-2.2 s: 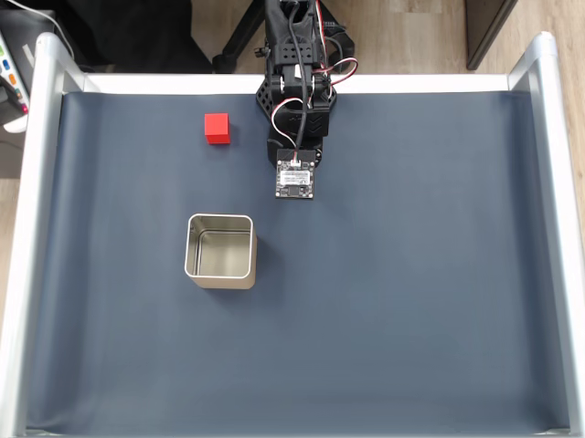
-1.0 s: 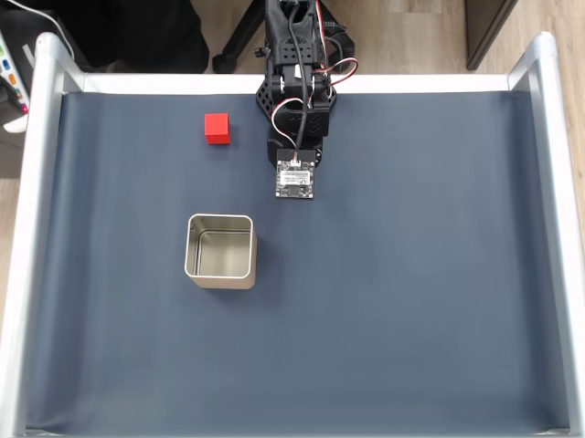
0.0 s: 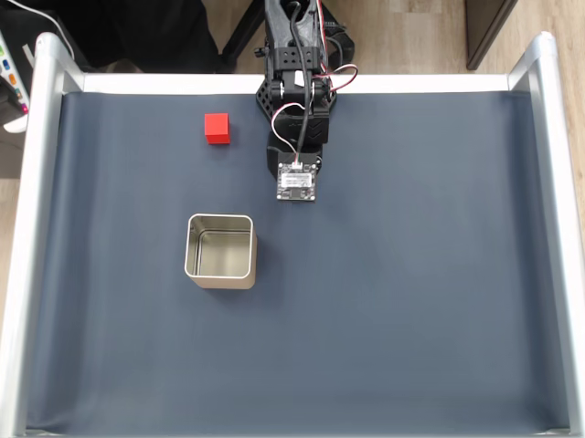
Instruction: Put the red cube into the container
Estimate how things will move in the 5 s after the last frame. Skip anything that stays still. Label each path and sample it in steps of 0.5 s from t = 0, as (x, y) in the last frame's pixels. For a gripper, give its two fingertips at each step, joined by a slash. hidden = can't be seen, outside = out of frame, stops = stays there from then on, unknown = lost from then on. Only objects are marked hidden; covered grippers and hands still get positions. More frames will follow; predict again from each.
red cube: (217, 129) (217, 129) (217, 129) (217, 129) (217, 129) (217, 129) (217, 129) (217, 129) (216, 125) (215, 122) (203, 140)
gripper: (292, 199)/(292, 199) (286, 203)/(286, 203) (259, 174)/(263, 176) (228, 134)/(234, 143) (233, 117)/(239, 139) (222, 114)/(226, 143) (216, 116)/(221, 146) (214, 117)/(220, 147) (211, 117)/(215, 135) (211, 116)/(215, 131) (206, 121)/(211, 135)

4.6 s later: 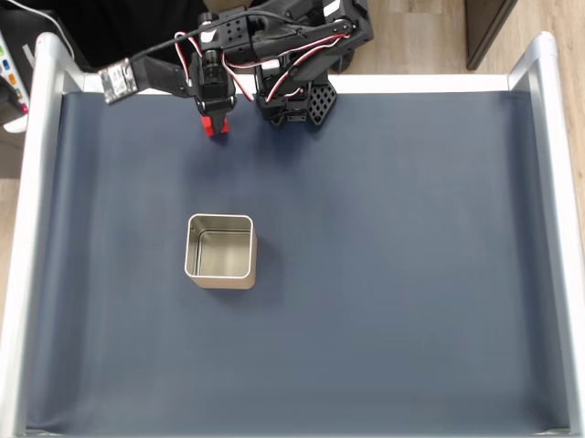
red cube: (215, 121) (201, 144) (192, 173) (199, 217) (211, 234) (218, 238) (218, 240) (224, 247) (233, 256) stops
gripper: (211, 115)/(215, 128) (204, 126)/(210, 140) (191, 164)/(203, 176) (197, 215)/(213, 224) (209, 230)/(226, 237) (210, 239)/(226, 245) (210, 241)/(225, 248) (212, 239)/(231, 249) (210, 242)/(235, 255) (210, 248)/(211, 248) (263, 238)/(263, 238)

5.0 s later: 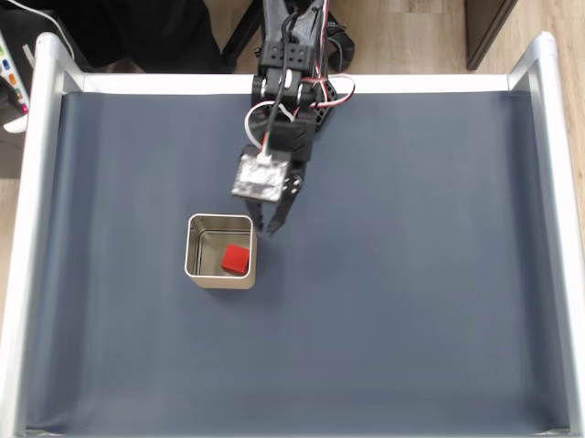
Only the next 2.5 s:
gripper: (263, 238)/(263, 238) (278, 222)/(278, 222) (285, 215)/(285, 215) (290, 199)/(290, 199) (292, 186)/(292, 186) (293, 185)/(293, 185)

